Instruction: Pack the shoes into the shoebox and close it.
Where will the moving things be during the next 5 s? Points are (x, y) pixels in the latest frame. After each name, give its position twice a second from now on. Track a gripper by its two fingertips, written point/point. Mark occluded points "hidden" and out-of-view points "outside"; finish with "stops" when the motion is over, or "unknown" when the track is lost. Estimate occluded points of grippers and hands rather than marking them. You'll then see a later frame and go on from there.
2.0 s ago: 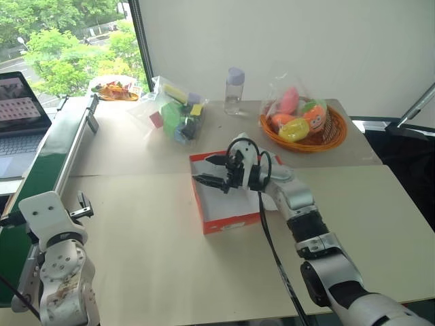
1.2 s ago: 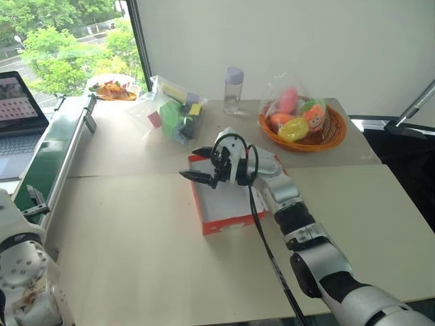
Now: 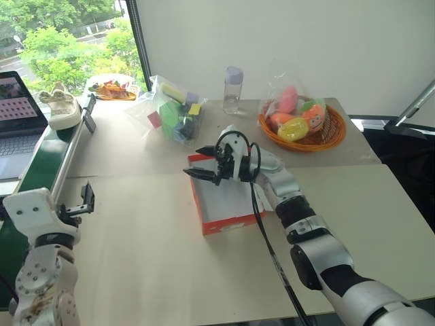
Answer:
cream shoe: (63, 109) (52, 130) (39, 156) (28, 182) (25, 190) (44, 181) (120, 127) (192, 122) (212, 120) (218, 140) (224, 160)
left gripper: (46, 192)/(88, 182) (11, 196)/(47, 187) (0, 201)/(25, 194) (1, 195)/(19, 191) (8, 192)/(21, 194) (32, 177)/(42, 182) (107, 129)/(118, 131) (178, 125)/(188, 128) (196, 124)/(207, 126) (184, 135)/(197, 138) (173, 146)/(188, 151)
right gripper: (183, 170)/(195, 151) (183, 172)/(195, 150) (176, 180)/(187, 157) (177, 181)/(189, 159) (179, 180)/(190, 158) (180, 173)/(192, 153) (185, 140)/(198, 133) (202, 103)/(206, 111) (207, 106)/(211, 115) (211, 127)/(215, 132) (215, 147)/(219, 150)

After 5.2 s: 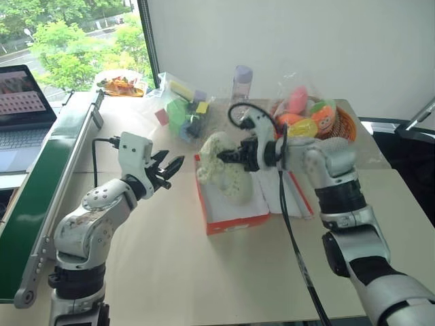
cream shoe: (226, 168) (230, 180) (235, 182) (237, 183) (238, 183) (239, 183) (238, 183) (237, 183) (239, 183) (243, 183) (244, 183)
cream shoe: hidden hidden hidden hidden hidden (66, 103) (54, 126) (41, 150) (35, 167) (34, 178) (81, 156)
left gripper: (169, 150)/(184, 156) (170, 150)/(186, 155) (172, 150)/(188, 155) (156, 154)/(174, 158) (74, 175)/(102, 174) (4, 192)/(39, 187) (2, 197)/(34, 194) (0, 203)/(28, 200) (4, 202)/(36, 202) (12, 193)/(46, 198) (63, 168)/(95, 171)
right gripper: (217, 156)/(221, 157) (217, 167)/(222, 168) (220, 167)/(225, 169) (212, 166)/(219, 164) (186, 170)/(194, 156) (161, 177)/(170, 154) (165, 190)/(173, 165) (169, 202)/(175, 176) (174, 202)/(180, 177) (177, 200)/(184, 175) (176, 173)/(186, 156)

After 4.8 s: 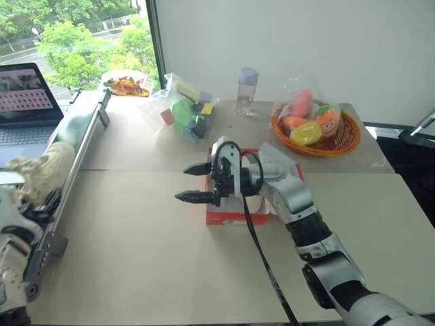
cream shoe: (44, 175) (135, 128) (184, 114) (202, 128) (220, 142) (225, 165) (222, 182) (221, 189) stops
red shoebox with hinged lid: (254, 186) (251, 185) (251, 185) (251, 185) (251, 185) (251, 185) (250, 185) (248, 187) (246, 190) stops
left gripper: (26, 185)/(60, 188) (120, 143)/(147, 146) (167, 132)/(192, 135) (164, 137)/(190, 145) (162, 143)/(188, 155) (160, 159)/(186, 175) (155, 174)/(180, 195) (158, 175)/(182, 197) (162, 176)/(185, 198) (168, 173)/(190, 197) (168, 173)/(189, 198)
right gripper: (175, 196)/(183, 172) (177, 138)/(191, 132) (198, 108)/(203, 115) (210, 118)/(215, 125) (222, 129)/(226, 134) (223, 153)/(227, 155) (218, 171)/(223, 171) (216, 181)/(222, 180) (215, 187)/(220, 185) (213, 184)/(219, 180) (216, 163)/(223, 159)

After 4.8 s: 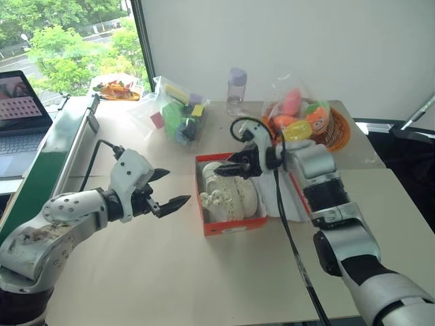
red shoebox with hinged lid: (246, 191) (246, 191) (244, 191) (247, 191) (250, 190) (251, 190) (254, 187) (255, 180) (239, 184) (223, 191) (220, 192)
left gripper: (170, 171)/(191, 196) (165, 176)/(185, 201) (160, 174)/(181, 199) (166, 176)/(185, 202) (181, 173)/(195, 201) (199, 167)/(206, 196) (197, 162)/(203, 192) (192, 159)/(199, 189) (173, 156)/(183, 185) (155, 159)/(170, 187) (149, 164)/(167, 192)
right gripper: (213, 170)/(220, 166) (220, 152)/(226, 148) (209, 168)/(215, 165) (221, 152)/(227, 148) (255, 161)/(261, 157) (284, 213)/(289, 210) (289, 221)/(295, 219) (303, 189)/(308, 187) (263, 177)/(268, 176) (212, 190)/(217, 188) (198, 199)/(204, 195)

